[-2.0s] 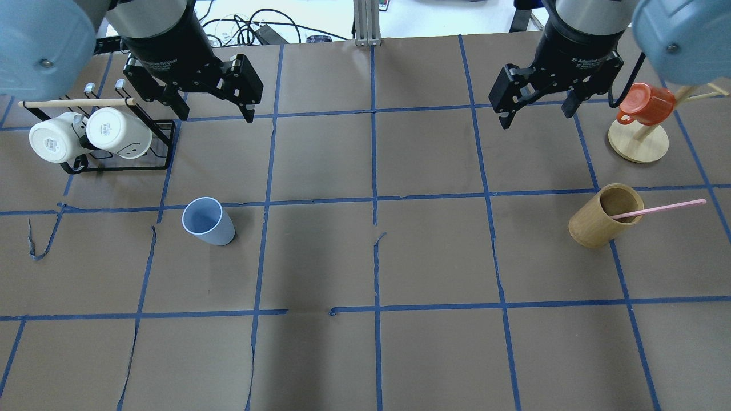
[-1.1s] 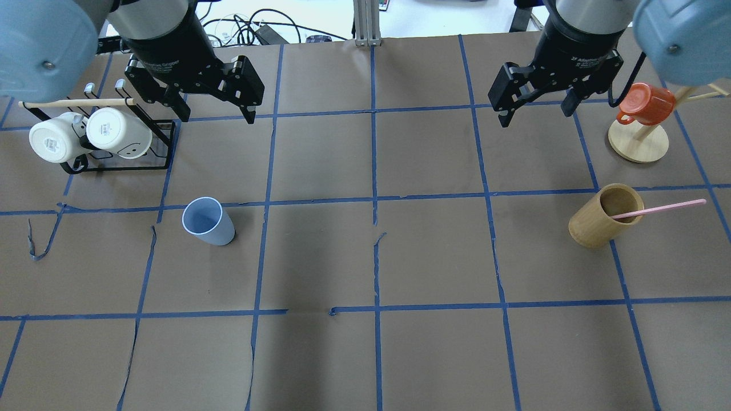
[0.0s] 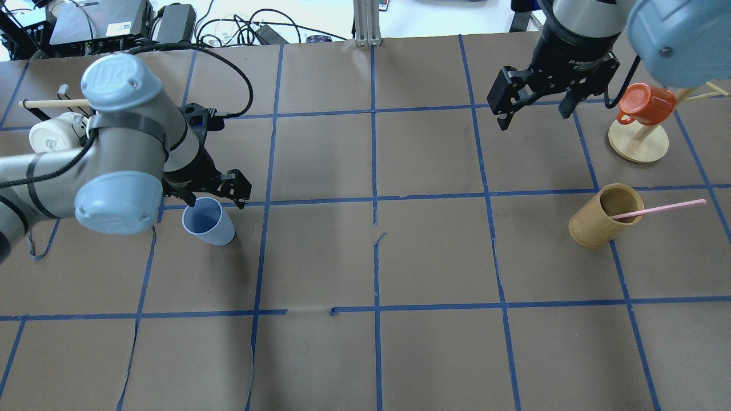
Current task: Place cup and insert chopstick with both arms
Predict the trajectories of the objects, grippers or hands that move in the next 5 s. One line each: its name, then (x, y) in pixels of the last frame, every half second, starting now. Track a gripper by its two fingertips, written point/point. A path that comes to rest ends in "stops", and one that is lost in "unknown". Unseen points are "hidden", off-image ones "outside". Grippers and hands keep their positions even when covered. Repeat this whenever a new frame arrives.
light blue cup: (208, 221) (208, 221) (210, 215) (273, 188) (334, 162) (370, 150) stops
pink chopstick: (652, 210) (652, 210) (652, 210) (652, 210) (652, 210) (652, 210) (650, 209) (647, 205) (656, 190) (646, 167) (554, 145)
robot's left gripper: (195, 200)/(241, 201) (213, 222)/(242, 223) (228, 213)/(230, 213) (278, 182)/(280, 182) (358, 156)/(360, 156) (382, 151)/(384, 151) (359, 126)/(391, 130) (295, 132)/(346, 138) (218, 146)/(276, 150) (179, 123)/(237, 127) (176, 116)/(234, 121)
robot's right gripper: (504, 125)/(560, 115) (532, 130)/(583, 113) (622, 151)/(661, 120) (667, 201)/(701, 179) (665, 226)/(701, 206) (668, 223)/(692, 210) (672, 219)/(689, 210) (679, 214)/(685, 211) (694, 204)/(697, 203) (728, 165)/outside (648, 137)/(652, 135)

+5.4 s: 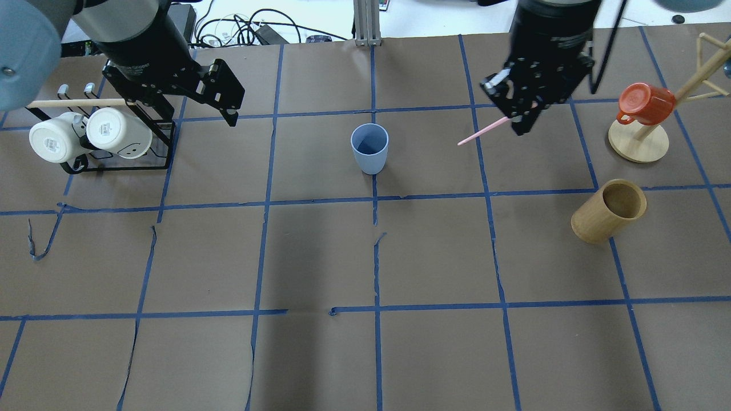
pink chopstick: (488, 129) (402, 127) (373, 137) (372, 143) (371, 149) stops
robot's right gripper: (519, 132)/(523, 130) (414, 132)/(418, 131) (384, 142)/(388, 141) (379, 149)/(383, 148) (377, 154)/(381, 153) (370, 156)/(385, 153) (364, 149)/(398, 142) (429, 130)/(472, 120) (482, 146)/(529, 135) (482, 135)/(538, 122) (485, 113)/(544, 102)

